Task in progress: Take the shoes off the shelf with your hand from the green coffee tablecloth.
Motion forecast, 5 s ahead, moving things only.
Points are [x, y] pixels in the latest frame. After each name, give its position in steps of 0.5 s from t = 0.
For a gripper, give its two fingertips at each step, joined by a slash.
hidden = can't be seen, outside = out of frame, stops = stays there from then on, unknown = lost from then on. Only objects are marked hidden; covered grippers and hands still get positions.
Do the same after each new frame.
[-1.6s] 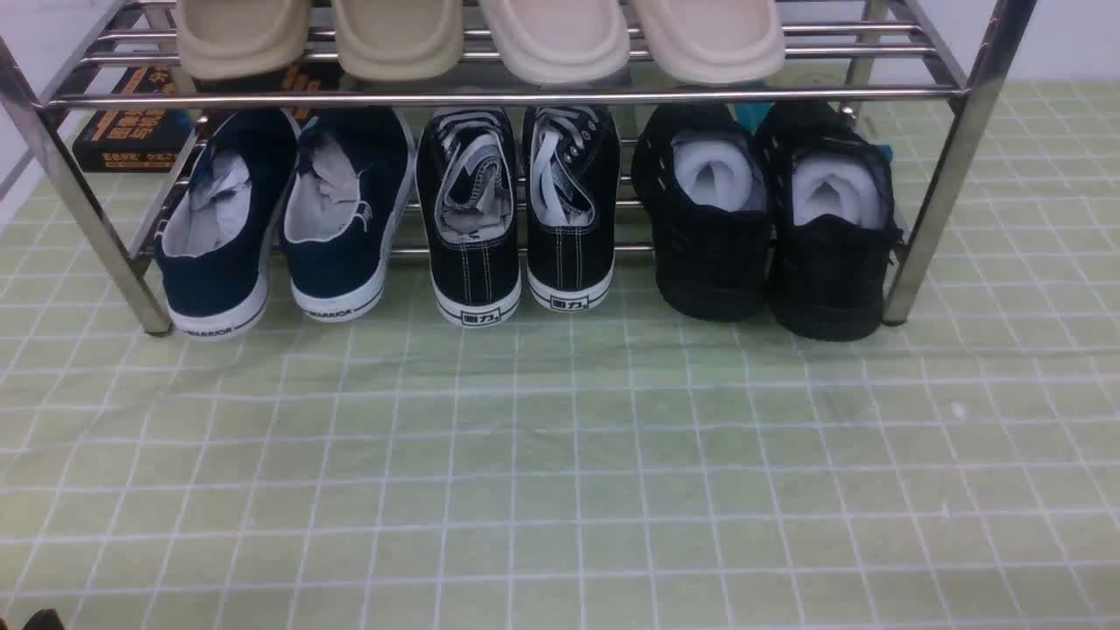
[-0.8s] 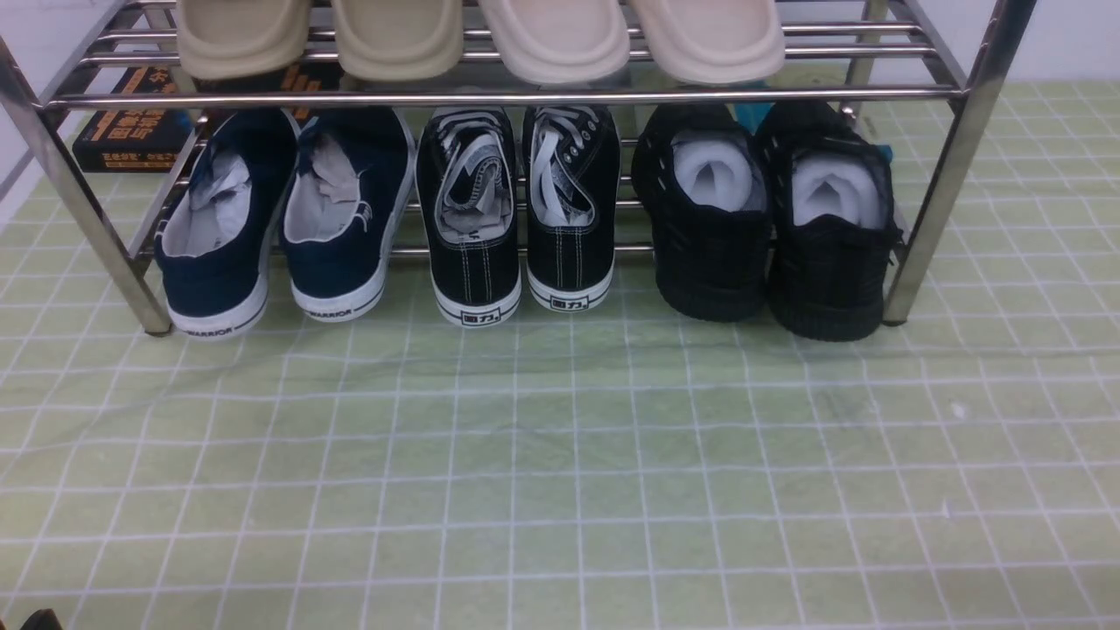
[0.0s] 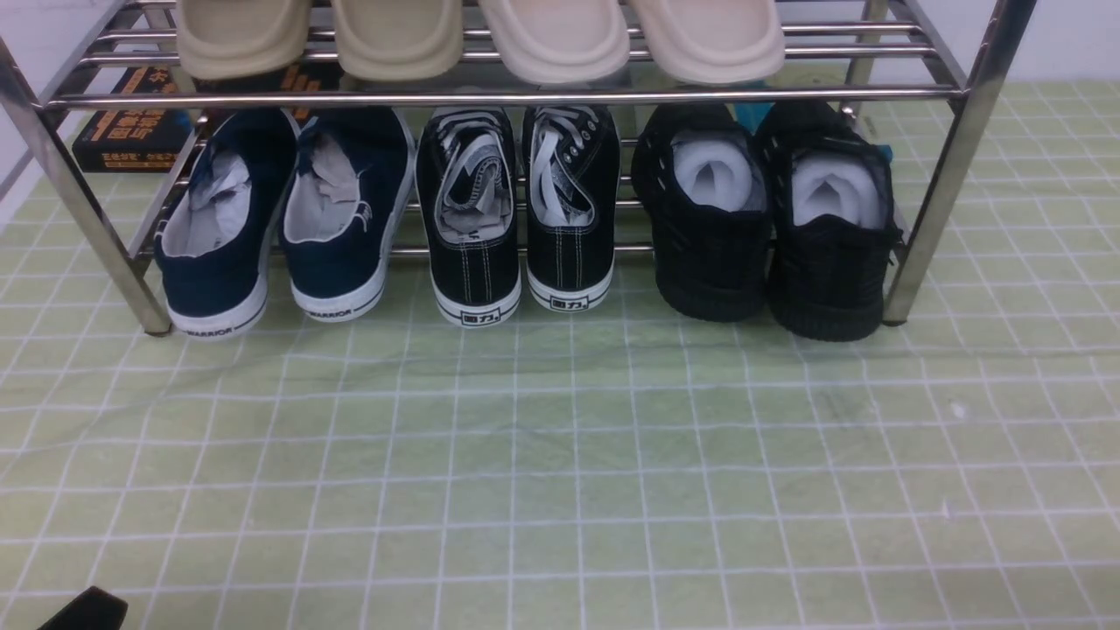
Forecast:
navy slip-on shoe: [226, 217] [226, 217] [226, 217] [225, 220] [209, 229] [170, 236] [132, 243] [168, 295] [317, 417] [396, 487] [353, 482]
robot's left gripper: outside/[100, 611] [37, 571]/[42, 553] outside [67, 238]/[127, 224] [118, 236]/[177, 223] [153, 257]/[203, 246] [105, 253]/[111, 252] [28, 398]/[36, 396] [293, 505]/[300, 503] [337, 525]/[344, 523] [249, 521]/[257, 519]

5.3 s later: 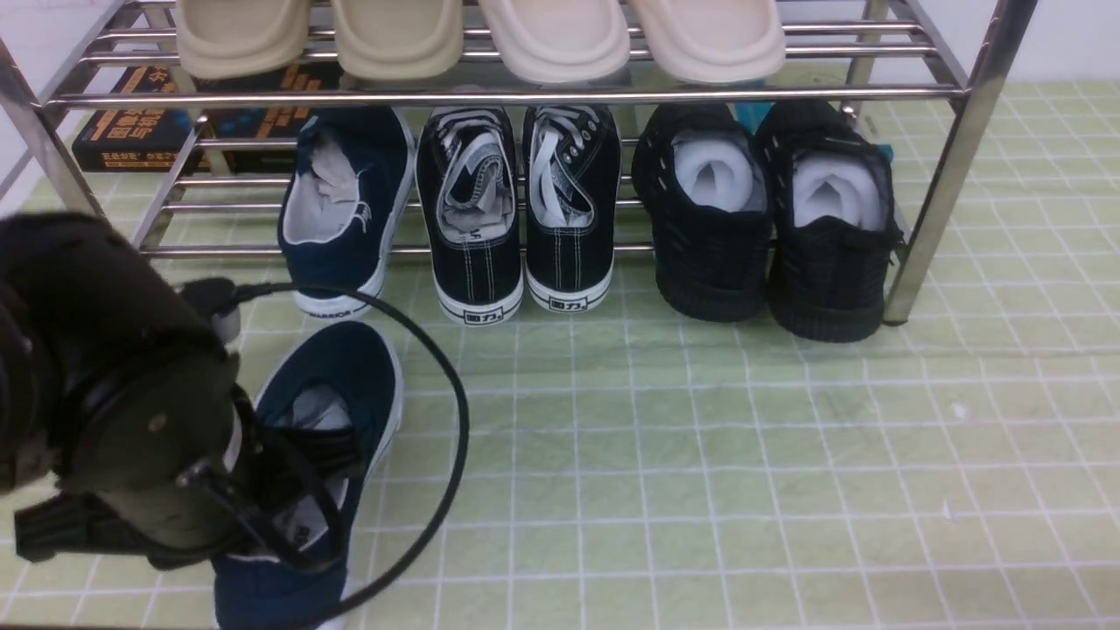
navy slip-on shoe: [310, 483] [332, 506] [337, 510] [338, 509] [338, 509] [338, 509] [338, 509] [338, 509] [338, 509] [338, 509] hidden
navy slip-on shoe: [347, 208] [347, 208] [347, 208] [347, 208] [347, 211] [348, 215] [272, 287] [371, 431] [438, 457] [465, 466] [492, 511]
robot's left gripper: [228, 530]/[236, 528] [250, 537]/[276, 529] [218, 394]/[277, 379] [228, 237]/[232, 236] [268, 232]/[321, 215] [295, 246]/[303, 244] [127, 264]/[133, 263] [273, 481]/[279, 480] [360, 503]/[365, 500] [400, 552]/[407, 550] [450, 575]/[457, 573]

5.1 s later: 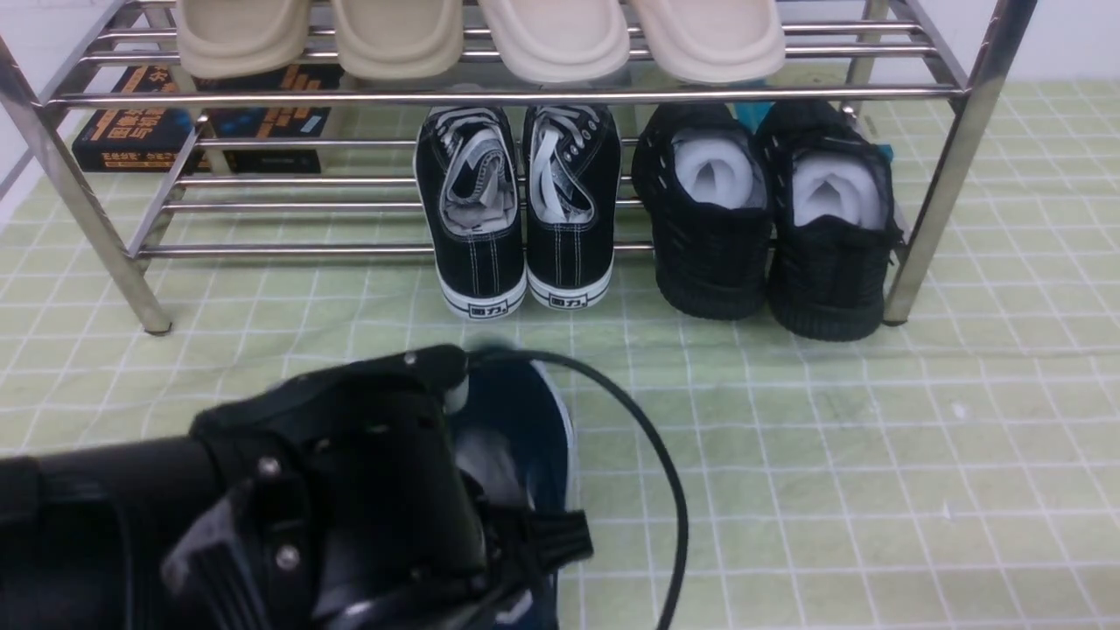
navy slip-on shoe: [497, 522] [506, 509] [485, 509] [511, 512] [521, 513] stops
robot's left gripper: [448, 587]/[455, 585] [433, 559]/[440, 557] [421, 575]/[428, 573] [442, 556]/[468, 547] [461, 498]/[502, 488] [203, 271]/[203, 271] [366, 509]/[367, 509] [385, 539]/[388, 540] [212, 595]/[217, 598] outside outside

